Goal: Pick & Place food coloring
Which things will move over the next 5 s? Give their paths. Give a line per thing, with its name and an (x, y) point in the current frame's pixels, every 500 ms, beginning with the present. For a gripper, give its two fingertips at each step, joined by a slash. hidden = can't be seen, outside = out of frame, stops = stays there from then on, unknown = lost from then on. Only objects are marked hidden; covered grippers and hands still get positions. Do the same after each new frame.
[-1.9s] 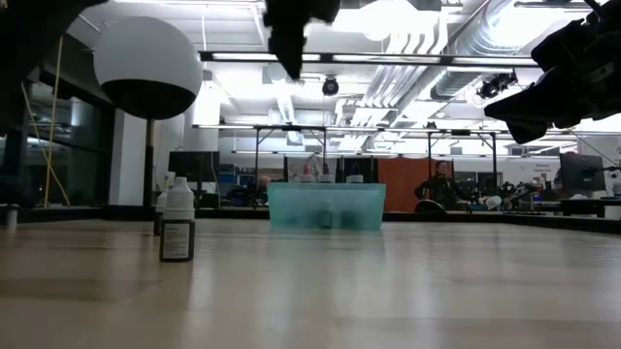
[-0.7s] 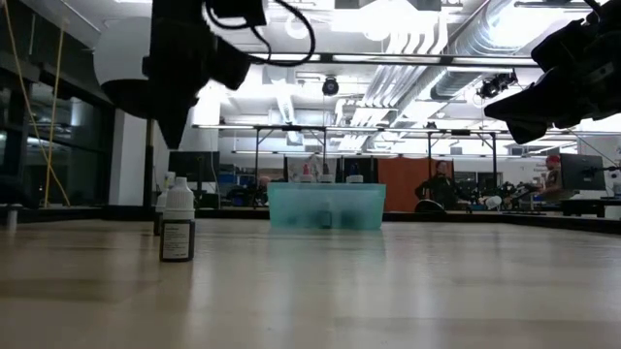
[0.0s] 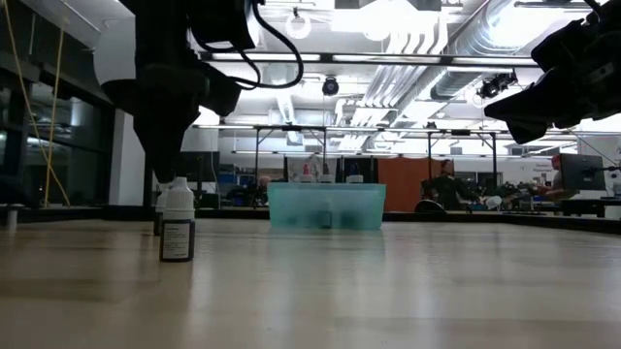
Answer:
small food coloring bottle with white cap: (163, 212) (163, 212) hidden hidden hidden hidden (207, 152) (243, 111) (286, 94) (307, 108) (303, 147)
robot's left gripper: (169, 185)/(173, 183) (177, 204)/(181, 202) (168, 214)/(171, 214) (181, 212)/(184, 211) (185, 212)/(187, 210) (186, 211)/(186, 210) (196, 176)/(196, 175) (248, 97)/(248, 93) (299, 85)/(301, 83) (311, 93)/(313, 91) (308, 141)/(310, 140)

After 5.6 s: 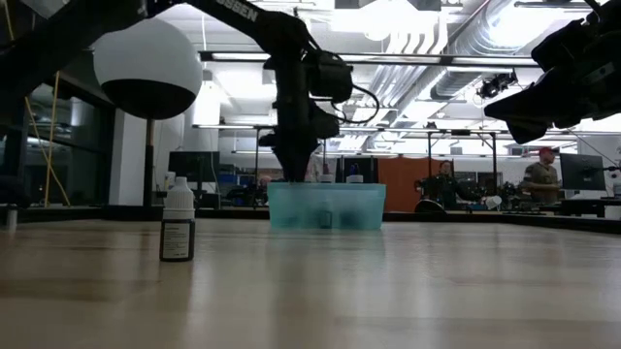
robot's left gripper: (299, 187)/(301, 187) (304, 195)/(307, 195) (304, 203)/(308, 203) (306, 202)/(309, 202) (303, 203)/(311, 202) (304, 180)/(312, 180) (307, 112)/(313, 107) (283, 40)/(283, 29) (240, 20)/outside (177, 105)/(146, 90) (184, 146)/(144, 137)

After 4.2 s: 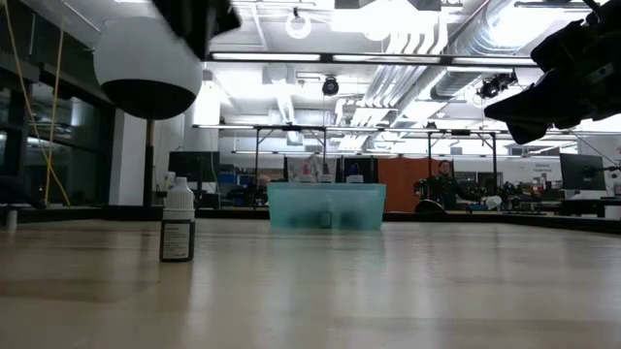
dark food coloring bottle with white label: (178, 221) (178, 221) (178, 221) (178, 221) (178, 221) (178, 221) (181, 220) (222, 158) (296, 90) (311, 123) (312, 155)
robot's left gripper: (207, 52)/(190, 31) (176, 134)/(140, 123) (200, 146)/(160, 138) (199, 187)/(157, 185) (214, 194)/(175, 194) (209, 205)/(173, 206) (204, 212)/(188, 213) (243, 149)/(233, 145) (308, 83)/(307, 77) (321, 114)/(324, 111) (322, 160)/(326, 159)

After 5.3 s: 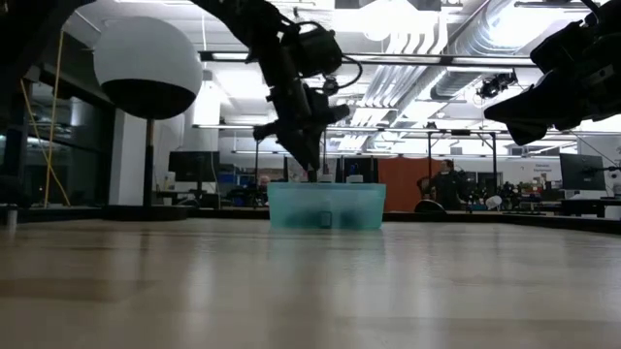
robot's left gripper: (315, 168)/(319, 167) (310, 190)/(314, 190) (309, 203)/(316, 204) (313, 207)/(321, 206) (315, 207)/(325, 207) (313, 205)/(331, 204) (340, 142)/(357, 138) (344, 64)/(358, 53) (257, 77)/(258, 59) (116, 84)/(63, 52) outside

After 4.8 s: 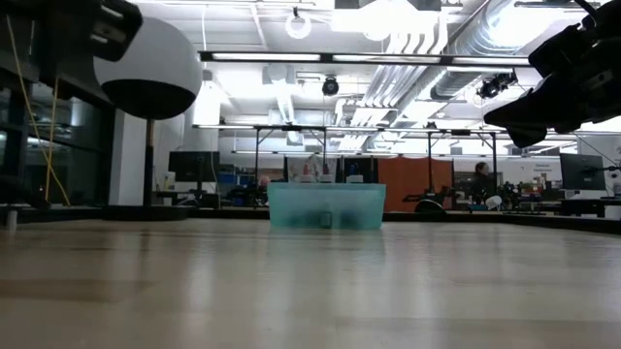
robot's left gripper: (44, 69)/outside outside outside outside outside outside outside outside outside outside outside

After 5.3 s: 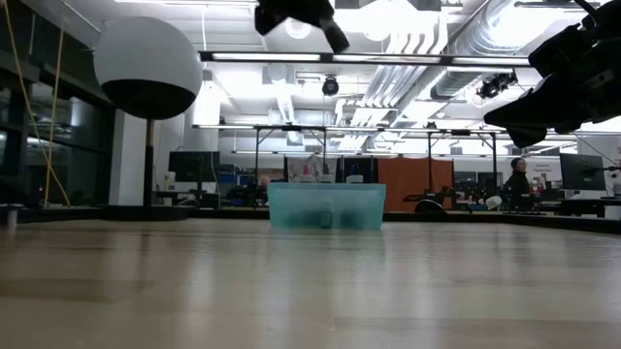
dark food coloring bottle with white cap: (332, 32) (327, 91) (327, 138) (335, 173) (330, 190) hidden hidden hidden hidden hidden hidden
robot's left gripper: (335, 14)/(336, 10) (322, 82)/(324, 81) (335, 124)/(337, 123) (340, 164)/(343, 164) (331, 183)/(334, 182) (336, 197)/(338, 197) (335, 202)/(338, 202) (330, 205)/(337, 205) (333, 202)/(340, 202) (353, 174)/(361, 174) (419, 80)/(432, 70)

